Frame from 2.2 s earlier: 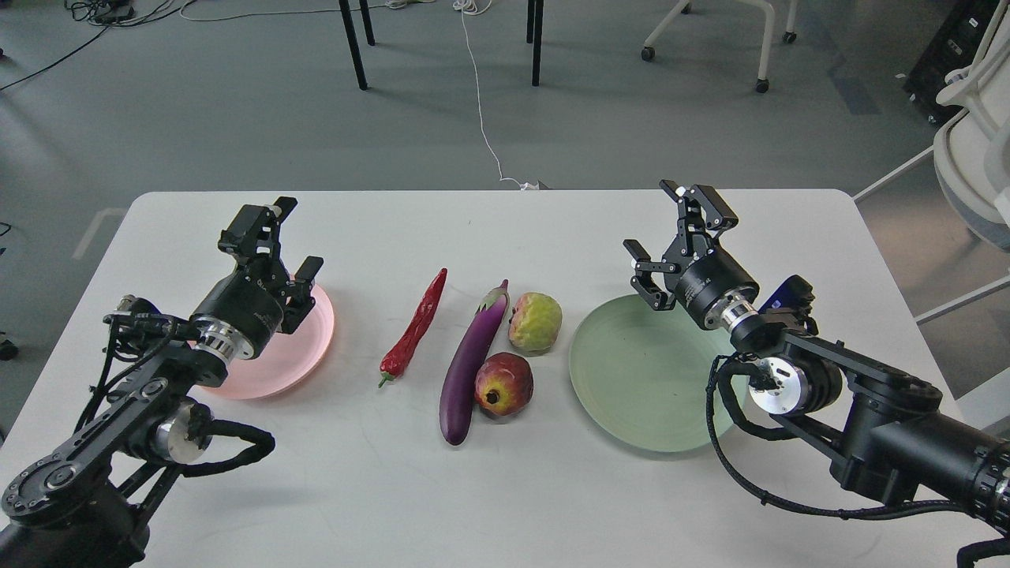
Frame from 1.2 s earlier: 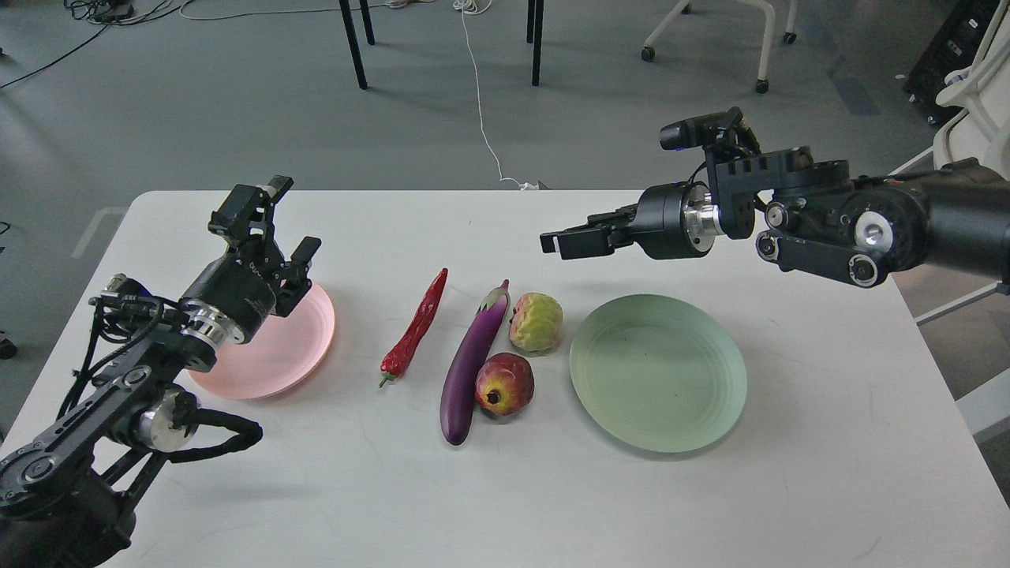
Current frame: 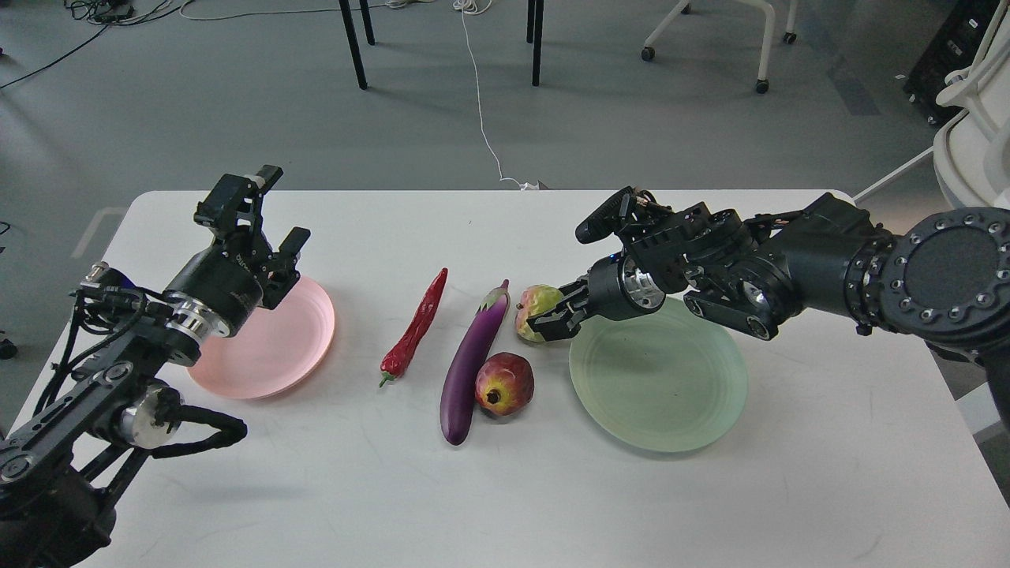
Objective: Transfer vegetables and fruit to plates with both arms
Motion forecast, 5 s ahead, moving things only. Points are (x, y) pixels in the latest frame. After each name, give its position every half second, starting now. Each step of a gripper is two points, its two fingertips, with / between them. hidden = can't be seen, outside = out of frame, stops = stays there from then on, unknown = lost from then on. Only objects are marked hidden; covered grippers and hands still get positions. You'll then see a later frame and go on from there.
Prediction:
yellow-green round fruit: (540, 314) (584, 279) (655, 300) (664, 329) (656, 330) stops
red pomegranate: (503, 385) (503, 385) (503, 385) (503, 385) (503, 385) (503, 385) (512, 373) (523, 351) (636, 350) (641, 367) (633, 371)
robot's left gripper: (284, 169)/(315, 227) (284, 169)/(314, 227) (288, 163)/(319, 222) (288, 161)/(319, 220) (287, 162)/(318, 221) (274, 157)/(306, 216) (273, 157)/(304, 216) (272, 156)/(304, 216) (278, 151)/(309, 211) (276, 152)/(305, 212) (432, 227)/(399, 240)
robot's right gripper: (543, 325)/(562, 306) (583, 282)/(602, 261) (664, 317)/(688, 285) (645, 318)/(678, 275) (513, 377)/(544, 331) (497, 381)/(527, 340) (508, 379)/(524, 361) (508, 342)/(523, 323) (634, 359)/(663, 325) (607, 283)/(647, 261) (692, 175)/(676, 233)

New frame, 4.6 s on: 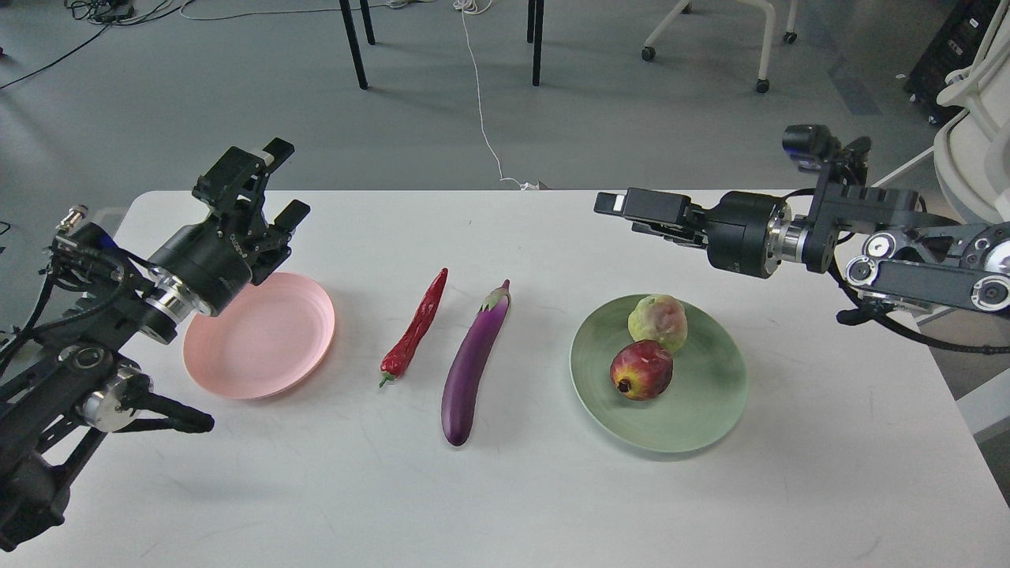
red chili pepper: (415, 328) (415, 328) (415, 328) (415, 328) (410, 326) (403, 298) (322, 280) (265, 315) (241, 330) stops
robot's left gripper: (291, 146)/(313, 206) (467, 278)/(424, 262) (441, 318)/(402, 290) (436, 325)/(402, 302) (424, 328)/(414, 321) (428, 326)/(424, 324) (311, 286)/(294, 278) (302, 304)/(258, 288) (477, 328)/(435, 307) (498, 355)/(456, 332) (490, 365)/(479, 359)
robot's right gripper: (600, 221)/(637, 231) (735, 191)/(706, 249) (781, 210)/(741, 266) stops

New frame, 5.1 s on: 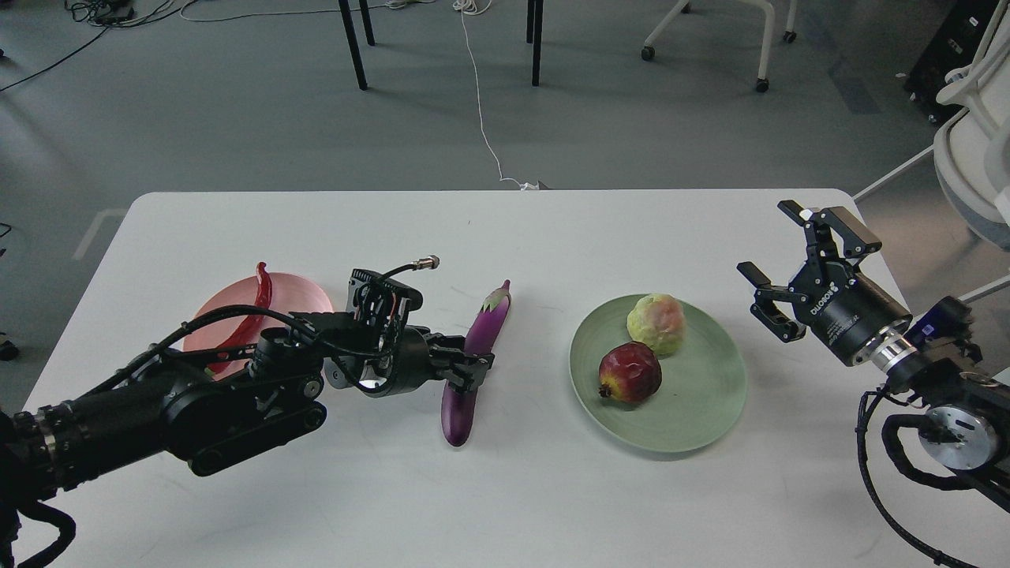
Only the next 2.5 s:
long purple eggplant: (472, 363) (384, 308) (270, 328) (242, 336) stops
robot's left gripper: (486, 363)/(480, 360) (408, 311)/(403, 309) (301, 330)/(254, 318) (297, 289)/(246, 285) (330, 141)/(338, 196) (292, 196)/(327, 252)
robot's right gripper: (785, 208)/(745, 265) (783, 208)/(743, 265) (777, 209)/(738, 265) (783, 196)/(743, 254) (796, 175)/(753, 234) (779, 176)/(735, 235)

